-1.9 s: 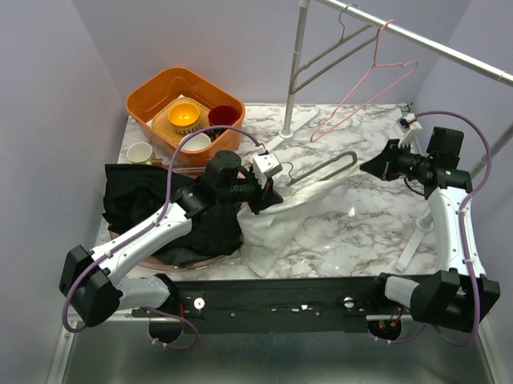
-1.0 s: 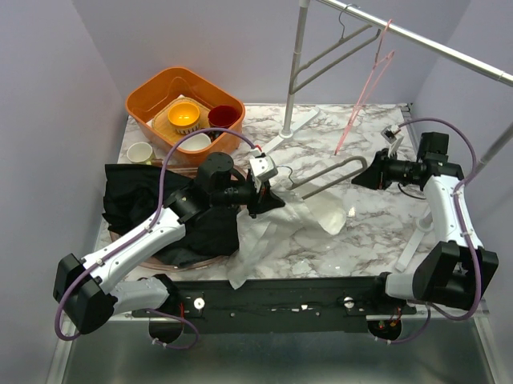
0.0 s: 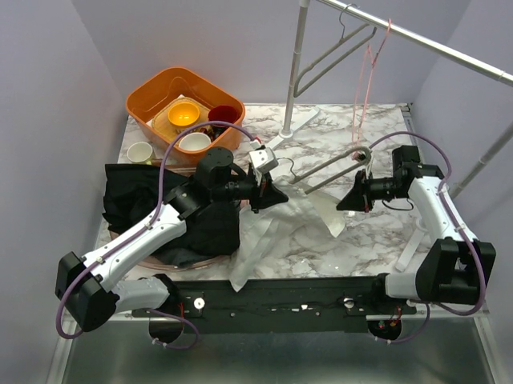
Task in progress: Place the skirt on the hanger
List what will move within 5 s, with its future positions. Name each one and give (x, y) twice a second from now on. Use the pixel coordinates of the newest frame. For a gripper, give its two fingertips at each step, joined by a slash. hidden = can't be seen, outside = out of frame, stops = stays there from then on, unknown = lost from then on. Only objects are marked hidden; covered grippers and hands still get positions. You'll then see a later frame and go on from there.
white skirt: (277, 225) (278, 226) (287, 216) (294, 213) (300, 214) (303, 214) (304, 214) (304, 211) (309, 205) (312, 211) (305, 223)
grey hanger: (304, 186) (297, 197) (301, 187) (308, 185) (317, 187) (322, 189) (322, 187) (322, 184) (327, 179) (325, 186) (317, 197)
robot's left gripper: (288, 197)/(288, 197) (279, 203)/(279, 203) (278, 192)/(278, 192) (283, 191)/(283, 191) (296, 197)/(296, 197) (294, 200)/(294, 200) (290, 198)/(290, 198) (288, 194)/(288, 194) (291, 186)/(291, 186) (292, 197)/(292, 197) (287, 204)/(287, 204)
robot's right gripper: (337, 206)/(337, 206) (354, 181)/(354, 181) (362, 173)/(362, 173) (373, 167)/(373, 167) (392, 166)/(392, 166) (389, 171)/(389, 171) (389, 173)/(389, 173) (393, 168)/(393, 168) (400, 163)/(400, 163) (392, 167)/(392, 167) (380, 178)/(380, 178)

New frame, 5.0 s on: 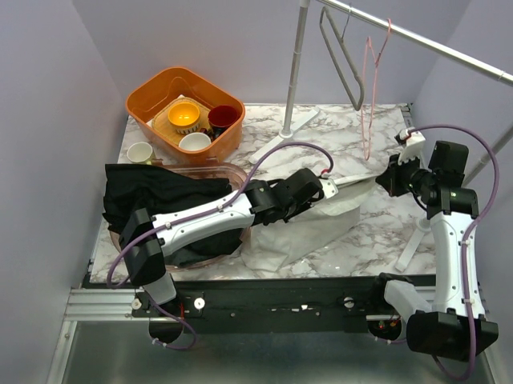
white skirt: (305, 223) (305, 224) (304, 229) (303, 233) (301, 238) (303, 242) (306, 244) (314, 242) (316, 242) stops
grey hanger: (317, 197) (317, 200) (313, 208) (310, 215) (307, 220) (308, 222) (313, 224) (326, 226) (328, 225) stops
robot's left gripper: (287, 204)/(287, 204) (290, 204)/(290, 204) (293, 215)/(293, 215) (301, 220)/(301, 220) (294, 224)/(294, 224) (294, 225)/(294, 225) (302, 227)/(302, 227) (282, 177)/(292, 205) (321, 172)/(318, 206) (338, 218)/(338, 219) (318, 191)/(319, 217)
robot's right gripper: (380, 178)/(380, 178) (381, 172)/(381, 172) (358, 190)/(358, 190) (359, 205)/(359, 205) (361, 220)/(371, 198) (358, 230)/(363, 202) (347, 228)/(347, 226) (357, 235)/(357, 234) (360, 238)/(361, 237) (360, 238)/(360, 237) (364, 236)/(364, 235)

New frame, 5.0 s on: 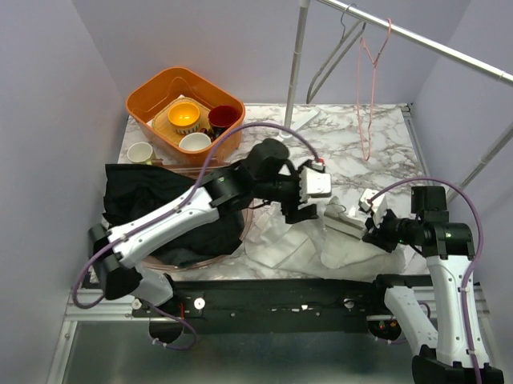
white skirt: (319, 242) (365, 221) (405, 164) (413, 120) (423, 110) (427, 127) (429, 162) (425, 141) (431, 133) stops
grey hanger: (330, 222) (370, 194) (416, 130) (439, 88) (455, 83) (454, 92) (451, 110) (455, 103) stops
robot's left gripper: (318, 191)/(319, 217) (260, 193)/(271, 221) (250, 187)/(264, 217) (247, 189)/(262, 219) (247, 189)/(262, 219) (248, 189)/(263, 218) (236, 185)/(258, 206) (210, 188)/(237, 190) (205, 193)/(230, 194) (216, 187)/(234, 192) (223, 191)/(223, 191)
robot's right gripper: (364, 236)/(364, 235) (399, 226)/(400, 226) (434, 165)/(435, 165) (445, 125)/(447, 125) (449, 120)/(450, 120) (437, 124)/(459, 129) (428, 138)/(476, 132) (376, 179)/(405, 145) (320, 231)/(320, 197) (306, 241)/(305, 212) (305, 242)/(304, 212)

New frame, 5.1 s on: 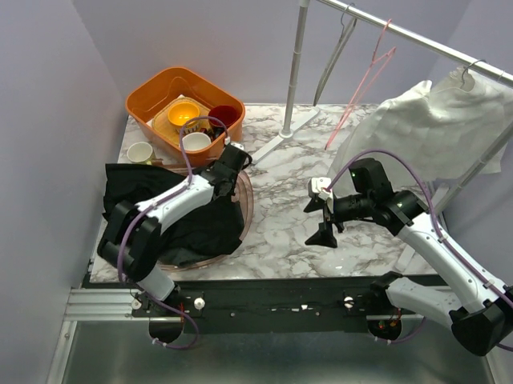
white skirt: (429, 134) (430, 130) (435, 128) (435, 125) (434, 122) (434, 122) (434, 123) (436, 125) (435, 127) (433, 132) (432, 131)
black skirt: (173, 211) (173, 211) (173, 211) (173, 211) (173, 211) (174, 210) (175, 207) (174, 209) (192, 189) (242, 140) (283, 167)
robot's left gripper: (223, 187)/(223, 187) (216, 165)/(230, 168) (213, 187)/(231, 188) (217, 186)/(218, 186) (213, 150)/(213, 150) (214, 180)/(231, 181) (214, 183)/(224, 183) (210, 171)/(210, 171) (206, 124)/(206, 124) (258, 65)/(258, 65) (303, 92)/(303, 92)
robot's right gripper: (305, 242)/(304, 212) (305, 243)/(304, 213) (305, 244)/(303, 214) (305, 244)/(303, 214) (306, 244)/(304, 214) (306, 245)/(304, 215) (306, 245)/(304, 215) (306, 245)/(304, 215) (305, 233)/(302, 201) (296, 204)/(300, 171) (321, 196)/(339, 164)

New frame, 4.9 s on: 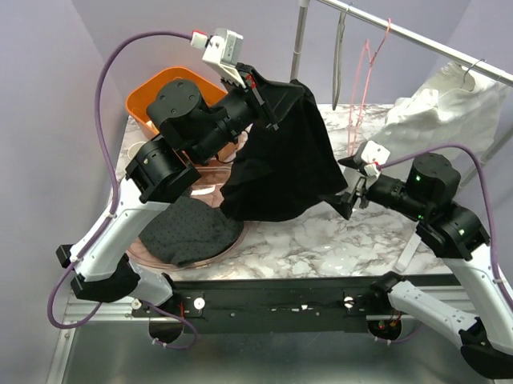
white skirt: (432, 131) (432, 128) (428, 127) (428, 125) (424, 130) (422, 135) stops
black skirt: (283, 162) (285, 190) (297, 194) (328, 215) (302, 241) stops
robot's left gripper: (301, 86)/(301, 86) (288, 134)/(288, 134) (282, 135)/(282, 135) (292, 154)/(292, 154) (268, 212)/(268, 212) (276, 214)/(276, 214) (271, 210)/(271, 210) (269, 215)/(269, 215) stops
robot's right gripper: (319, 194)/(336, 162) (308, 231)/(310, 204) (346, 215)/(346, 215) (367, 214)/(367, 214) (346, 234)/(347, 229) (345, 221)/(354, 188) (309, 113)/(337, 101) (319, 75)/(344, 84) (331, 75)/(335, 78) (327, 70)/(344, 82) (319, 76)/(332, 86)

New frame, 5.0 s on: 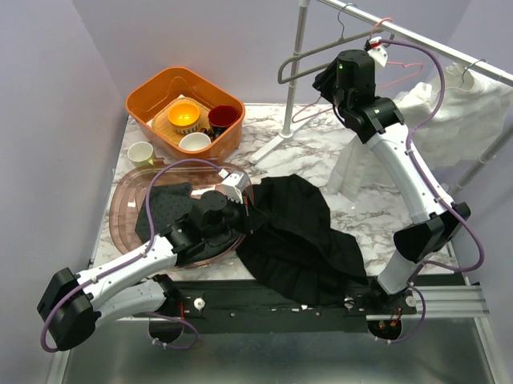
white skirt: (418, 135) (419, 135) (421, 137) (423, 137) (427, 134) (429, 130) (429, 130) (429, 132) (427, 135) (425, 136) (423, 136)
pink wire hanger: (366, 81) (364, 78) (368, 83) (346, 106) (331, 148) (305, 202) (303, 223) (302, 234) (313, 237) (335, 240) (344, 231)
robot's left gripper: (268, 216)/(268, 216) (267, 216)/(267, 216) (266, 211)/(270, 212) (248, 195)/(264, 204) (233, 168)/(251, 197) (245, 178)/(253, 214) (281, 204)/(280, 222) (282, 233)/(282, 233) (293, 237)/(293, 237) (273, 225)/(279, 247) (271, 286)/(276, 306)
robot's right gripper: (319, 76)/(331, 85) (332, 89)/(332, 89) (345, 90)/(345, 90) (319, 132)/(319, 132) (328, 205)/(328, 205) (321, 237)/(321, 237) (321, 247)/(321, 247) (326, 255)/(322, 238) (312, 241)/(310, 230) (335, 238)/(335, 238) (349, 229)/(349, 229)

